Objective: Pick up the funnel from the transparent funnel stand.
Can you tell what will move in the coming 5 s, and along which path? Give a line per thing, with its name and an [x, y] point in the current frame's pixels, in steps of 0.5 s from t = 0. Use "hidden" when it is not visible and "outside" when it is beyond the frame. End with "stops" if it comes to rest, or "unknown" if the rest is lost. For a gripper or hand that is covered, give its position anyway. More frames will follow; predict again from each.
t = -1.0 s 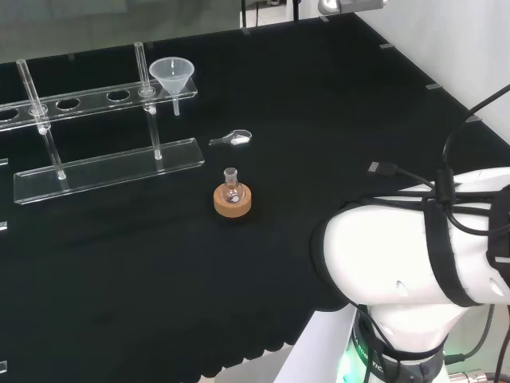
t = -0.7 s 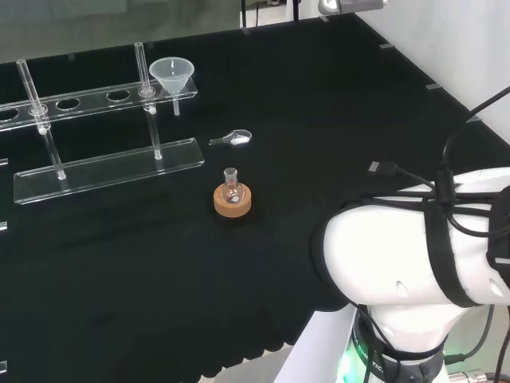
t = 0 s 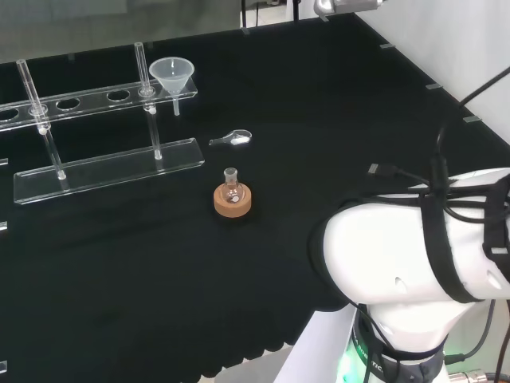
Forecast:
robot's hand: outside outside outside [193, 4] [171, 26] [151, 41] [142, 58] [148, 65] [154, 67] [159, 69] [161, 69]

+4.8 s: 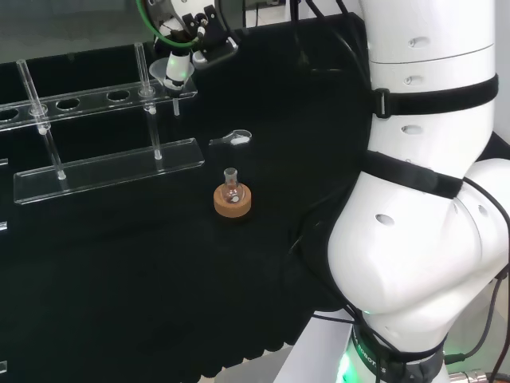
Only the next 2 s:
translucent plastic funnel: [172, 79] [172, 79] [173, 80] [173, 70] [174, 62]
robot's hand: [161, 69] [160, 68] [167, 72] [172, 66] [169, 52]

